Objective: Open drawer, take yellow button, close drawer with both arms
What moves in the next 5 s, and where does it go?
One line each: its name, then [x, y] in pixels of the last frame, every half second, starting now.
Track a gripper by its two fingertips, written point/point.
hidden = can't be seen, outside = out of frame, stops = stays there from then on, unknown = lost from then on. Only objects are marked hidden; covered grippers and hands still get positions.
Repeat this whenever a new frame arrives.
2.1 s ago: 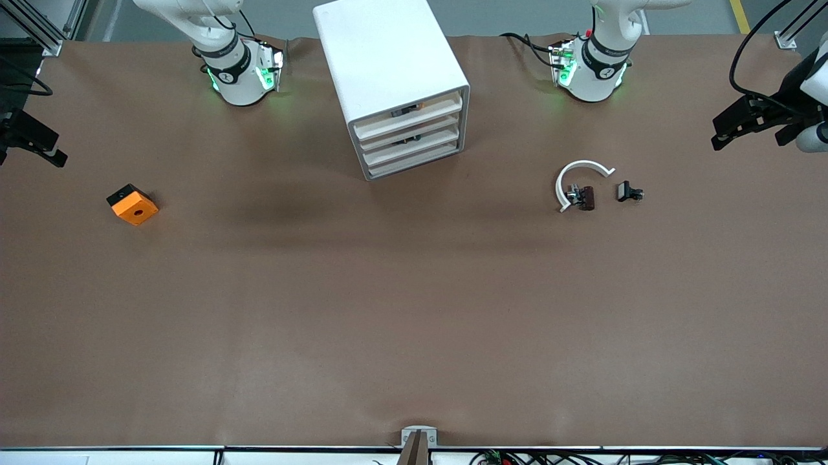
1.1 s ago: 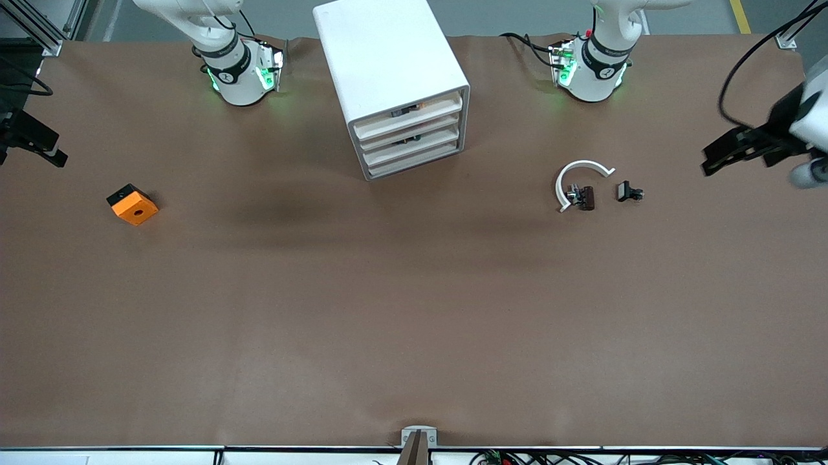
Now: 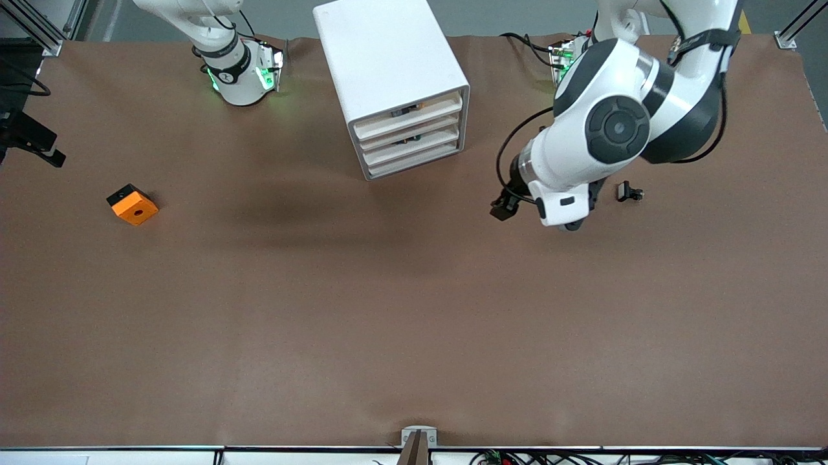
white top drawer: [402, 89] [402, 89] [402, 89] [402, 89] [402, 89] [402, 89] [402, 89] [402, 89] [405, 99] [409, 109] [411, 118]
yellow-capped push button: [408, 107] [408, 107] [408, 107] [408, 107] [408, 107] [408, 107] [408, 107] [408, 107] [410, 112] [412, 117] [416, 126]
robot's left gripper: [497, 205]/[519, 167] [451, 189]/[466, 147] [437, 194]/[441, 156] [428, 189]/[424, 156] [415, 164]/[412, 134] [409, 149]/[407, 127] [408, 144]/[407, 123] [403, 136]/[402, 117] [401, 129]/[400, 119] [407, 137]/[406, 132] [414, 150]/[413, 146]
robot's right gripper: [4, 160]/[61, 163] [3, 160]/[60, 163] [4, 162]/[60, 165] [25, 167]/[78, 169] [36, 166]/[88, 168] [41, 169]/[93, 171] [42, 169]/[94, 170] [42, 169]/[94, 170] [46, 169]/[97, 171] [69, 170]/[121, 170] [162, 166]/[207, 177]

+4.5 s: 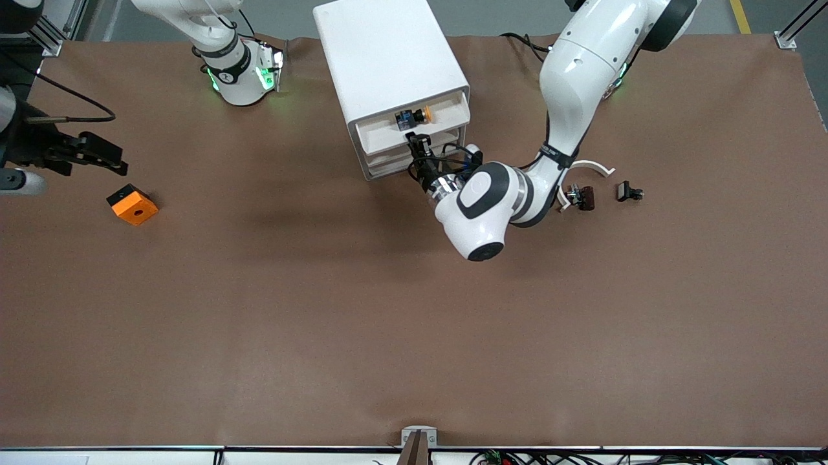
white top drawer: [409, 110] [412, 119] [414, 128] [417, 134] stops
yellow-capped push button: [413, 118] [416, 126] [419, 135] [422, 142] stops
robot's left gripper: [408, 139]/[408, 134] [415, 152]/[414, 147] [418, 166]/[417, 160] [416, 183]/[414, 165] [439, 214]/[444, 173] [499, 229]/[520, 188] [567, 206]/[609, 180] [669, 183]/[718, 164] [703, 150]/[758, 139] [672, 155]/[728, 149] [663, 149]/[718, 148]
robot's right gripper: [74, 170]/[125, 170] [172, 165]/[216, 178] [283, 161]/[314, 188] [334, 160]/[361, 190] [334, 160]/[360, 191] [377, 130]/[398, 163] [394, 134]/[411, 168] [409, 125]/[427, 157] [411, 125]/[429, 157] [413, 132]/[428, 159] [419, 141]/[426, 152]

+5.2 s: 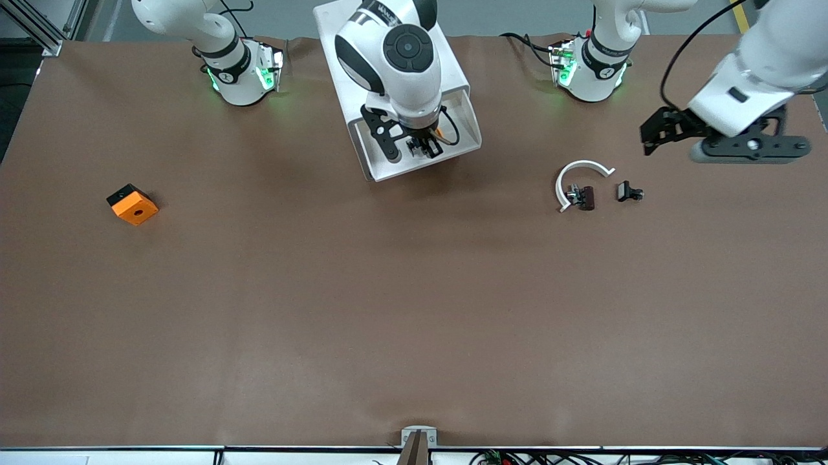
white top drawer: [417, 134] [417, 134] [416, 134] [415, 129] [414, 125] [409, 109] [404, 94] stops
yellow-capped push button: [423, 141] [377, 136] [271, 145] [214, 182] [158, 220] [163, 234] [173, 242] [180, 244] stops
robot's left gripper: [646, 152]/[701, 152] [547, 195]/[594, 189] [461, 205]/[502, 201] [430, 191]/[468, 186] [417, 162]/[455, 158] [408, 147]/[445, 143] [402, 134]/[438, 132] [400, 129]/[435, 127] [400, 138]/[437, 135] [455, 183]/[494, 171] [565, 230]/[610, 214]
robot's right gripper: [419, 139]/[426, 150] [366, 133]/[377, 144] [259, 149]/[274, 156] [184, 184]/[200, 187] [155, 223]/[169, 223] [159, 234]/[171, 234] [171, 245]/[182, 245] [173, 247]/[188, 247] [151, 250]/[184, 250] [136, 235]/[175, 238] [79, 190]/[127, 193]

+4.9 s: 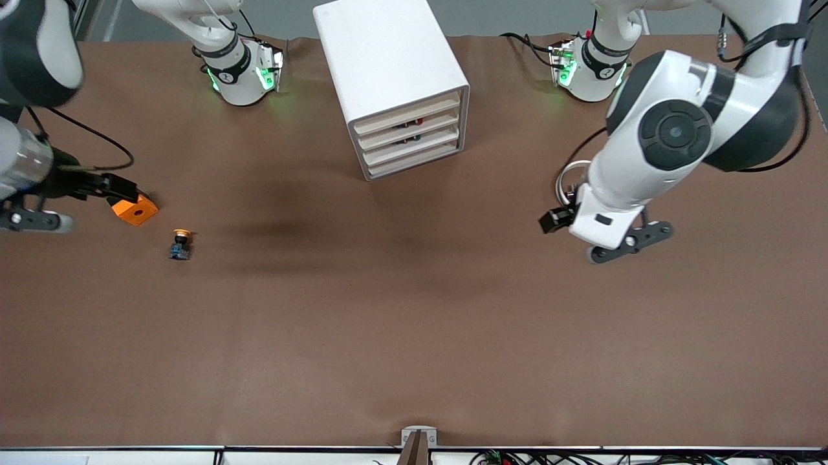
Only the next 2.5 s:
robot's left gripper: [547, 226]/[590, 209] [673, 234]/[725, 222] [743, 201]/[805, 190] [737, 155]/[794, 144] [714, 151]/[771, 143] [717, 151]/[773, 143]
robot's right gripper: [92, 197]/[138, 200] [46, 165]/[100, 169] [29, 156]/[85, 160] [11, 133]/[69, 138] [13, 126]/[71, 131] [14, 126]/[72, 131]

